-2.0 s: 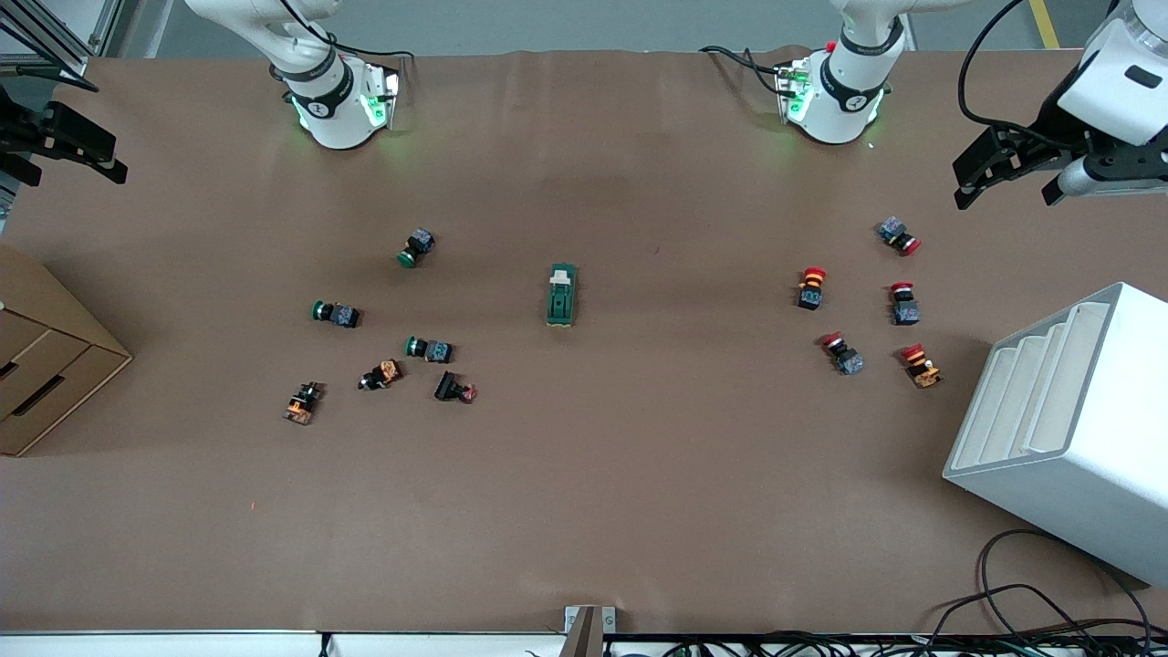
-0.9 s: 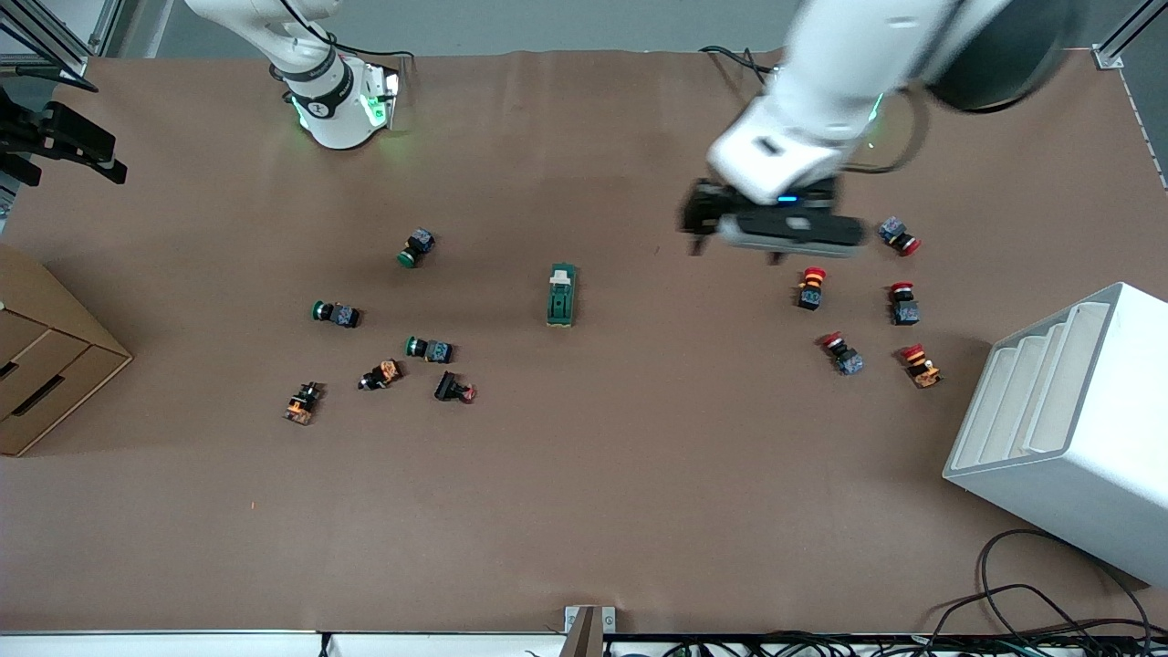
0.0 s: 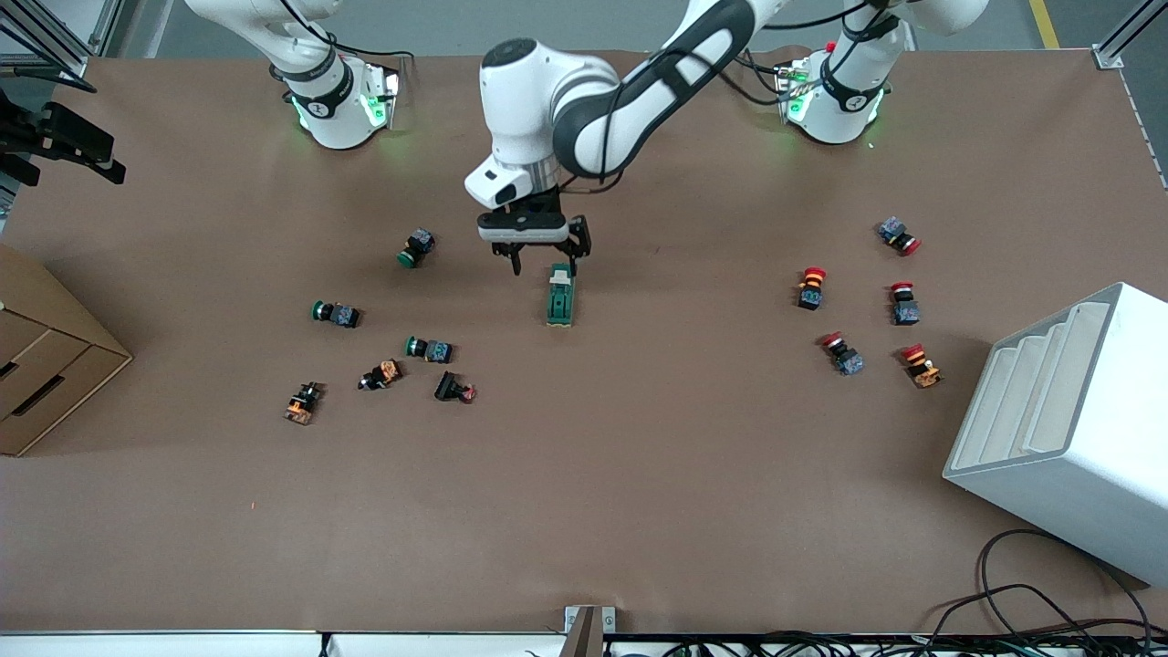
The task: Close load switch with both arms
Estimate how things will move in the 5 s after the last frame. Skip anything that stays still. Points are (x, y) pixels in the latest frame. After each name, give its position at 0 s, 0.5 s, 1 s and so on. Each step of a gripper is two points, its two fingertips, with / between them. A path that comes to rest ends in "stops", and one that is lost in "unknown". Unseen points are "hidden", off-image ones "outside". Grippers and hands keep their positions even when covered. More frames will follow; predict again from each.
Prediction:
robot's left gripper: (520, 271)/(572, 272) (532, 280)/(578, 283) (537, 277)/(581, 279) (536, 269)/(580, 274) (550, 267)/(592, 272) stops
robot's right gripper: (39, 178)/(120, 176) (39, 178)/(120, 176) (39, 178)/(120, 176) (40, 178)/(120, 176) (40, 178)/(120, 176) (40, 178)/(120, 176) (40, 180)/(120, 178) (68, 254)/(144, 253) (255, 277)/(311, 303) (403, 274)/(441, 314) (531, 254)/(547, 298)

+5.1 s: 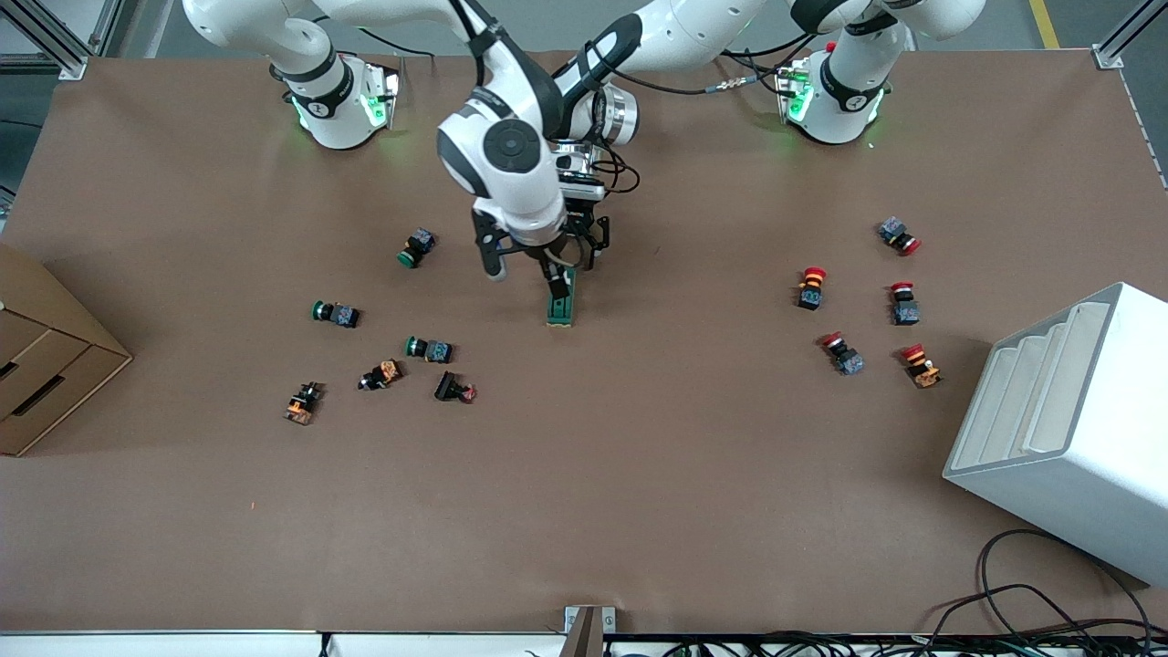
robot's right gripper: (547, 250)/(560, 293) (559, 253)/(567, 295) (556, 264)/(564, 304) (556, 268)/(564, 307) (556, 277)/(563, 317) (557, 286)/(563, 325) (556, 300)/(561, 340) (561, 311)/(566, 351) stops

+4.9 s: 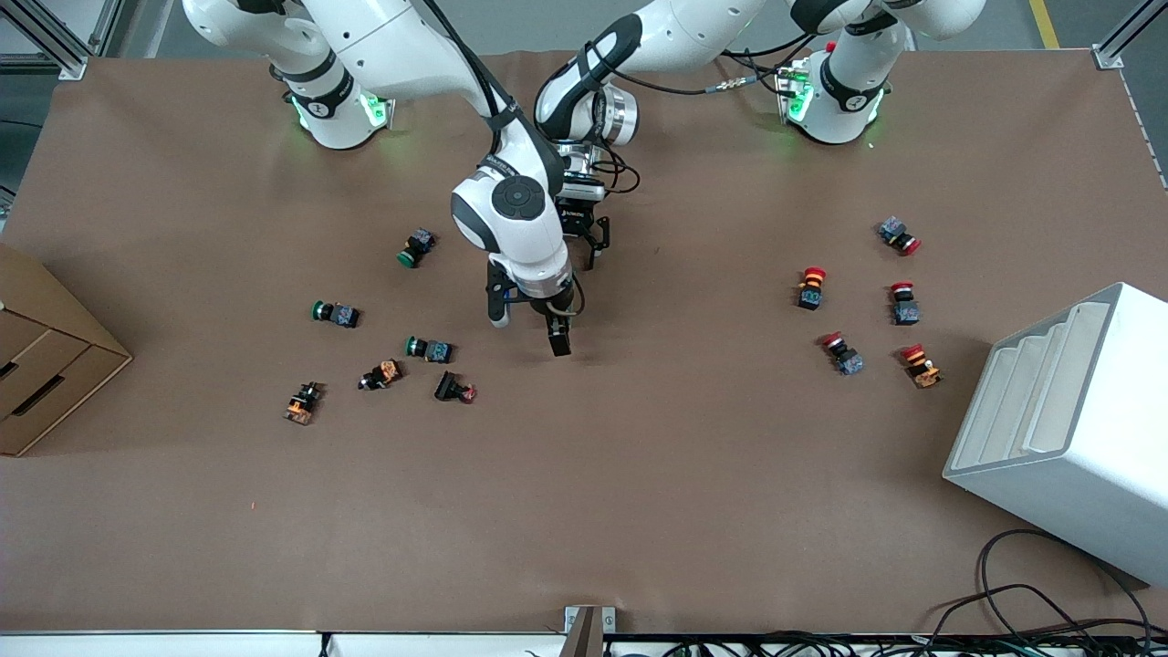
robot's left gripper: (546, 264)/(589, 270) (546, 264)/(589, 270) (546, 264)/(589, 270) (546, 264)/(589, 270) (537, 272)/(582, 272) (518, 280)/(568, 274) (560, 321)/(617, 308) (681, 382)/(743, 361) (802, 375)/(869, 351) (941, 322)/(1019, 312) (1028, 243)/(1114, 243)
robot's right gripper: (560, 313)/(564, 354) (558, 313)/(563, 354) (514, 349)/(518, 396) (438, 343)/(457, 393) (277, 317)/(326, 350) (98, 300)/(167, 302) (43, 289)/(118, 289) (52, 266)/(127, 265) (31, 226)/(110, 224) (31, 183)/(111, 181) (12, 157)/(96, 156)

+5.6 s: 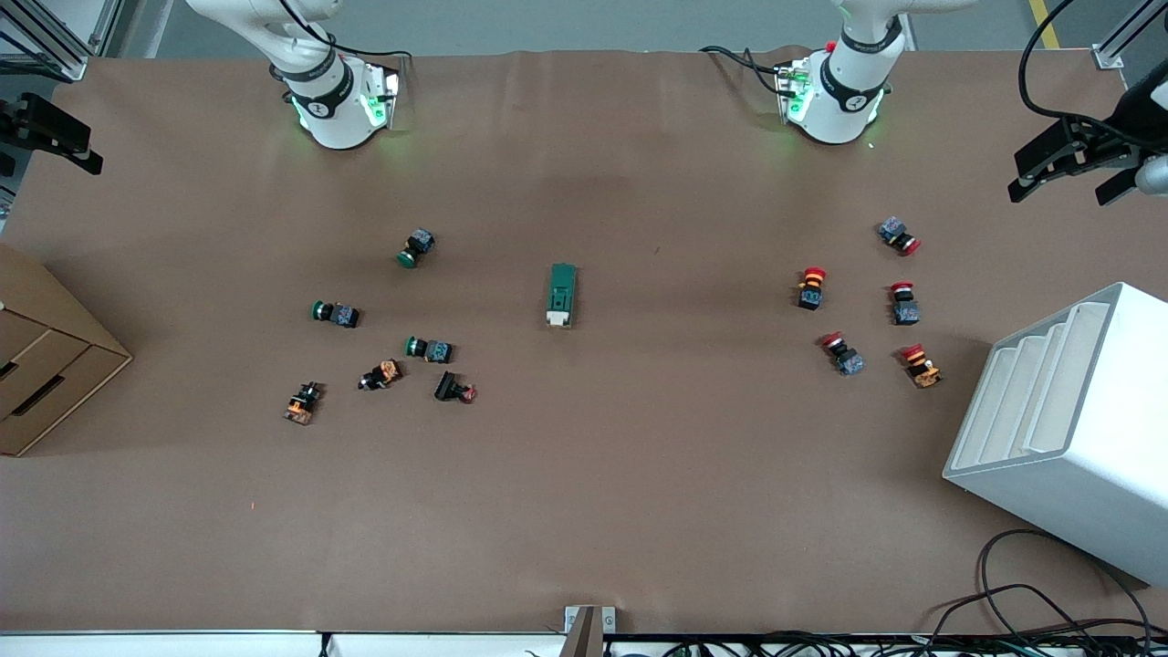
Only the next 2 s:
robot's left gripper: (1016, 195)/(1097, 197) (1009, 188)/(1090, 191) (986, 194)/(1067, 197) stops

